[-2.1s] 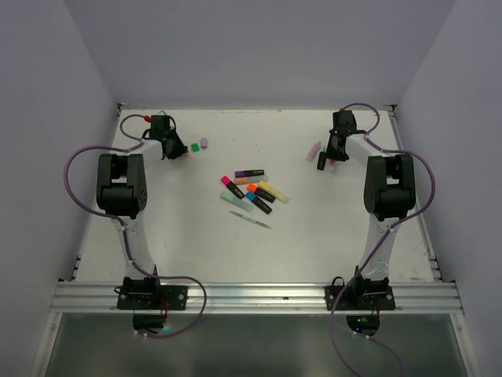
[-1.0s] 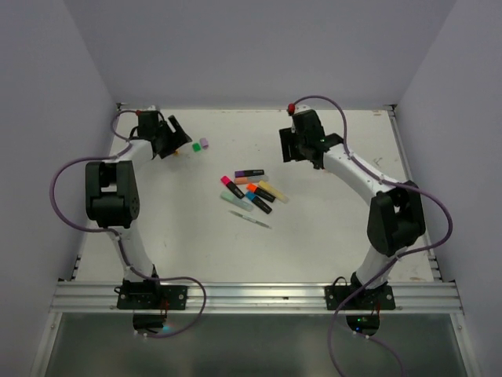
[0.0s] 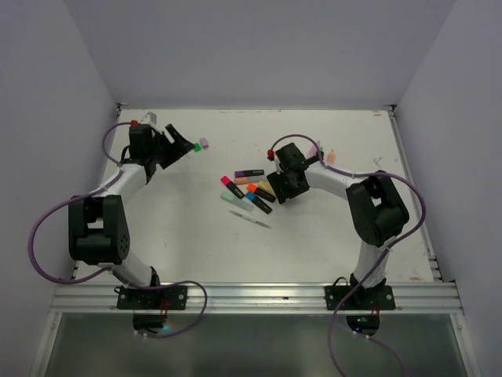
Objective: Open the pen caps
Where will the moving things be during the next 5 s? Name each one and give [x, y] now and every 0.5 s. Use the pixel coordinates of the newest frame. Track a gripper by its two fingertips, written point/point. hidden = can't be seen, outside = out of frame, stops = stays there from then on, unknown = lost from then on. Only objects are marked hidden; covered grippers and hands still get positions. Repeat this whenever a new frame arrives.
pastel yellow highlighter body: [276, 194] [275, 186] [276, 192] [274, 175] [267, 184] [266, 184] hidden hidden hidden hidden hidden
pastel yellow cap: [264, 185] [267, 176] [266, 183] [264, 161] [257, 172] [257, 171] hidden hidden [197, 141] hidden hidden
robot's left gripper: [179, 156]/[194, 146] [181, 156]/[195, 146] [186, 155]/[199, 146] [236, 169]/[247, 163] [255, 168]/[266, 162] [261, 165]/[263, 164] [264, 165]/[266, 164] [257, 144]/[258, 143] [212, 117]/[214, 115] [186, 148]/[189, 146] [161, 166]/[164, 163]
robot's right gripper: [281, 201]/[294, 194] [283, 196]/[287, 193] [283, 202]/[287, 200] [279, 187]/[283, 184] [269, 193]/[274, 191] [266, 194]/[273, 190] [259, 190]/[266, 186] [257, 187]/[262, 185] [291, 185]/[297, 185] [344, 176]/[350, 178] [348, 176]/[354, 178]

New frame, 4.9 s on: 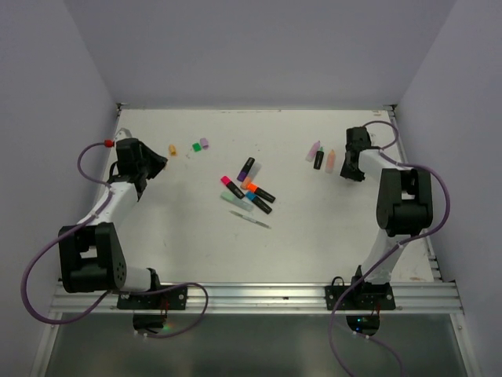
pastel yellow cap: hidden [162, 174] [165, 168] [168, 159] [169, 158] [169, 158] hidden hidden [169, 158] stops
black highlighter body with orange tip: [264, 194] [264, 194] [264, 194] [264, 194] [264, 194] [264, 194] [264, 191] [266, 181] [260, 181] stops
bright orange cap: [252, 188] [252, 188] [252, 188] [252, 188] [252, 188] [252, 188] [256, 181] [257, 169] [253, 169] hidden hidden
robot's left gripper: [162, 163]/[165, 160] [159, 172]/[162, 169] [164, 167]/[167, 164] [164, 157]/[169, 152] [163, 158]/[171, 150] [172, 150]/[181, 142] [187, 152]/[196, 145] [214, 158]/[222, 152] [247, 168]/[254, 164] [252, 169]/[258, 166] [257, 166]/[257, 166]
robot's right gripper: [349, 177]/[354, 179] [342, 168]/[348, 169] [334, 166]/[347, 169] [297, 160]/[313, 159] [269, 186]/[282, 182] [266, 200]/[277, 195] [269, 197]/[273, 195] [272, 191]/[276, 189] [264, 189]/[267, 188] [261, 190]/[264, 188] [259, 190]/[263, 188]

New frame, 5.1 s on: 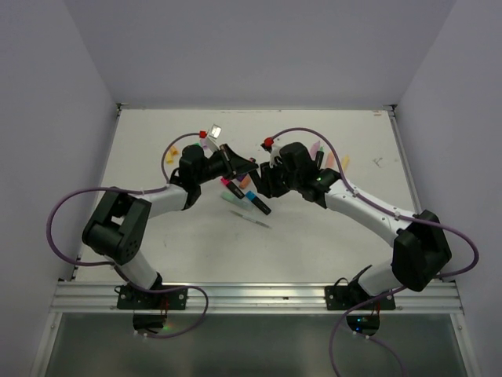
black highlighter body with orange tip: [258, 181] [260, 181] hidden [259, 203] [287, 198] [322, 196] [336, 197] [338, 197] [340, 198] [340, 198] hidden
robot's left gripper: [257, 166]/[257, 166] [261, 167]/[262, 167] [262, 164]/[263, 163] [235, 138]/[236, 137] [221, 141]/[223, 140] [213, 162]/[215, 161] [211, 171]/[214, 170] [210, 165]/[213, 164] [209, 165]/[212, 164] [199, 168]/[211, 163] [196, 163]/[209, 158]
robot's right gripper: [259, 190]/[263, 187] [255, 185]/[260, 183] [256, 185]/[261, 183] [255, 209]/[260, 206] [288, 201]/[294, 200] [321, 198]/[327, 199] [336, 201]/[342, 201] [337, 200]/[344, 200] [334, 195]/[347, 196] [284, 190]/[296, 186] [258, 208]/[269, 202]

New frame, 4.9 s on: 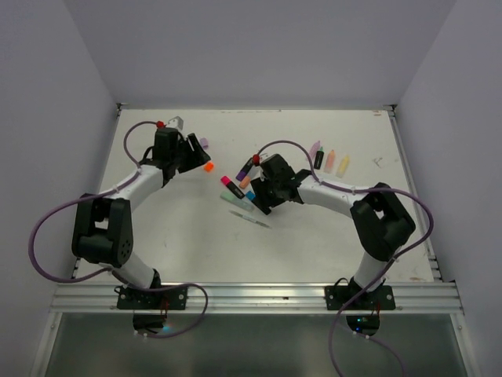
black highlighter body with blue tip: [261, 205] [260, 204] [265, 205] [264, 189] [263, 188] [262, 189] [261, 189] [264, 191] [290, 194] [317, 196] [325, 196]
blue cap: [250, 196] [251, 194] [257, 194] [257, 177] [256, 176] [255, 177] [255, 176] [252, 154] [229, 136] hidden hidden
robot's left gripper: [196, 163]/[209, 158] [198, 164]/[211, 159] [213, 164]/[222, 160] [244, 175]/[252, 174] [252, 176]/[259, 174] [256, 176]/[260, 174] [261, 173]/[262, 172] [262, 161]/[263, 160] [226, 114]/[228, 113] [204, 157]/[206, 156] [198, 175]/[200, 174]
robot's right gripper: [260, 206]/[272, 200] [258, 208]/[265, 204] [265, 206]/[268, 204] [264, 191]/[268, 189] [262, 192]/[266, 190] [259, 193]/[263, 191] [254, 192]/[263, 187] [257, 183]/[263, 181] [280, 208]/[286, 207] [316, 197]/[322, 197] [324, 198]/[330, 198]

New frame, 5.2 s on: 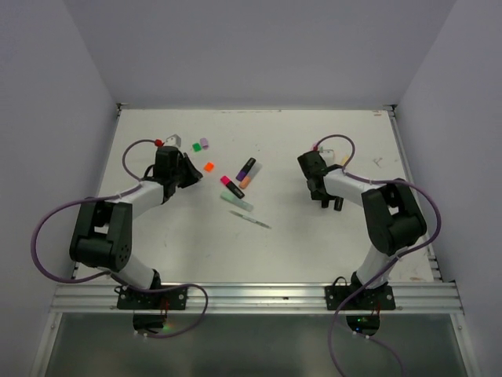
pastel green highlighter body: [240, 203] [240, 203] [240, 203] [240, 203] [240, 203] [239, 203] hidden [242, 188] stops
pastel green cap: [226, 196] [226, 196] [226, 196] [226, 196] [226, 196] [227, 194] [228, 189] [233, 176] stops
robot's left gripper: [198, 176]/[200, 175] [196, 171]/[199, 170] [192, 170]/[199, 167] [192, 168]/[203, 163] [190, 152]/[201, 147] [195, 157]/[204, 153] [198, 160]/[207, 154] [225, 168]/[234, 165] [232, 169]/[240, 166] [236, 169]/[241, 167] [239, 167]/[242, 166]
robot's right gripper: [324, 196]/[330, 196] [319, 195]/[333, 194] [271, 179]/[285, 174] [244, 200]/[254, 192] [240, 209]/[250, 201] [241, 207]/[244, 203] [242, 200]/[246, 196] [246, 196]/[251, 192] [245, 194]/[250, 191] stops

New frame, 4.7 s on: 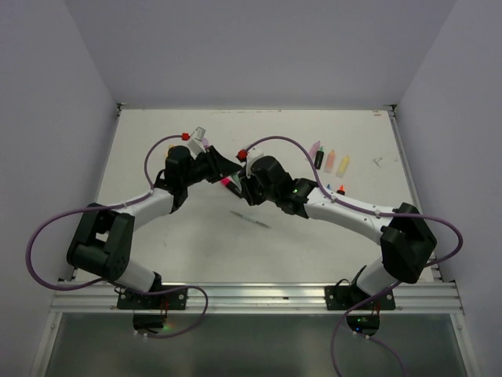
pastel green highlighter body: [241, 185] [241, 185] [239, 188] [240, 190] [266, 206] hidden hidden [318, 196] [318, 196] hidden hidden
pastel green cap: [234, 174] [234, 174] [232, 177] [226, 154] [201, 136] [187, 164] [184, 180] stops
robot's left gripper: [238, 169]/[241, 167] [240, 167]/[242, 166] [238, 172]/[240, 171] [233, 152]/[234, 150] [200, 128]/[202, 125] [184, 161]/[188, 159] [184, 179]/[188, 177] [183, 177]/[189, 174] [176, 175]/[189, 168] [175, 161]/[189, 154] [177, 165]/[191, 158]
robot's right gripper: [243, 193]/[248, 190] [243, 193]/[248, 189] [241, 197]/[246, 194] [237, 186]/[242, 184] [270, 213]/[276, 211] [311, 200]/[317, 200] [319, 199]/[324, 199] [293, 186]/[308, 183] [239, 184]/[250, 179] [224, 190]/[235, 183] [226, 190]/[236, 183]

